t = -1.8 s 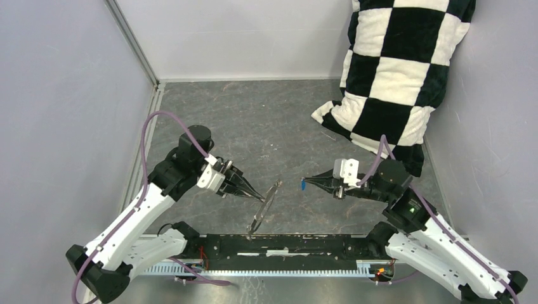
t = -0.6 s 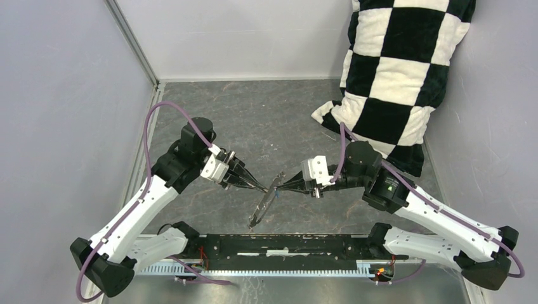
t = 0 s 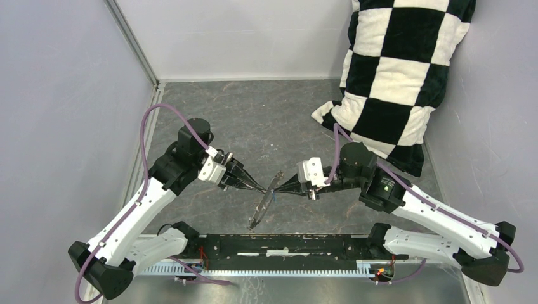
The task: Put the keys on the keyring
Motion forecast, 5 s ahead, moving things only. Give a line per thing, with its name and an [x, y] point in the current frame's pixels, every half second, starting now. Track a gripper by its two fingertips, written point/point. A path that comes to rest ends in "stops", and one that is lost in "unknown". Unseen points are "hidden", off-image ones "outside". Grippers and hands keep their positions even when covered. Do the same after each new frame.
blue-headed key: [273, 194] [272, 194] [271, 194] [270, 195] [270, 192] [273, 190] [279, 183] [293, 170] hidden [275, 189] [272, 190]
robot's right gripper: [274, 190]/[274, 190] [272, 192]/[272, 192] [271, 192]/[271, 192] [271, 192]/[271, 192] [269, 188]/[269, 188] [276, 183]/[276, 183] [277, 184]/[277, 184] [293, 163]/[293, 163] [286, 194]/[286, 194] [278, 185]/[278, 185] [274, 185]/[274, 185]

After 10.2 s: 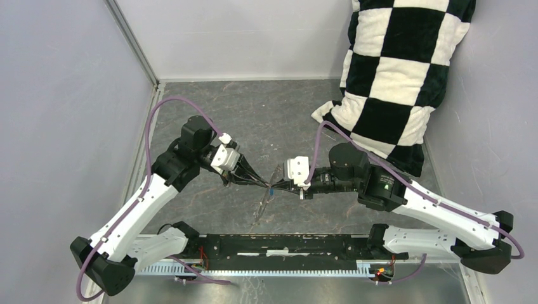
large clear keyring plate: [266, 195] [267, 200] [268, 200] [269, 200] [269, 200] [271, 200] [274, 197] [284, 182] [285, 185] stops
blue-headed key: [272, 190] [273, 194] [274, 192] [275, 185] [276, 185] [285, 184] [295, 182] [293, 175] [296, 176] stops
robot's left gripper: [268, 185]/[268, 185] [268, 191]/[268, 191] [268, 191]/[268, 191] [269, 190]/[269, 190] [269, 191]/[269, 191] [269, 192]/[269, 192] [274, 189]/[274, 189] [284, 174]/[284, 174] [290, 178]/[290, 178] stops
robot's right gripper: [272, 186]/[272, 186] [273, 189]/[273, 189] [273, 190]/[273, 190] [274, 188]/[274, 188] [275, 182]/[275, 182] [279, 188]/[279, 188] [299, 179]/[299, 179] [293, 174]/[293, 174] [298, 172]/[298, 172] [297, 175]/[297, 175] [294, 179]/[294, 179]

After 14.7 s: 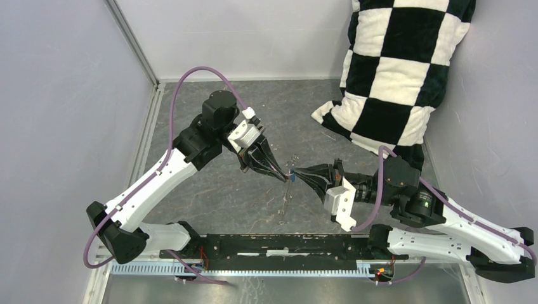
large clear keyring plate: [287, 191] [287, 191] [284, 192] [282, 193] [281, 195] [281, 196] [285, 189] [290, 180] [282, 174] [272, 178] [267, 188]
blue-headed key: [293, 175] [292, 178] [292, 180] hidden hidden [289, 187] [289, 200] [288, 216] stops
robot's left gripper: [287, 181]/[287, 181] [287, 181]/[287, 181] [286, 183]/[286, 183] [283, 185]/[283, 185] [283, 186]/[283, 186] [282, 187]/[282, 187] [283, 187]/[283, 187] [289, 173]/[289, 173] [282, 162]/[282, 162] [273, 170]/[273, 170] [268, 182]/[268, 182]
robot's right gripper: [292, 169]/[292, 169] [291, 172]/[291, 172] [288, 175]/[288, 175] [282, 173]/[282, 173] [277, 174]/[277, 168] [276, 167]/[276, 157] [281, 158]/[283, 144] [302, 188]/[303, 174] [295, 196]/[298, 179] [299, 220]/[302, 204] [295, 220]/[296, 208]

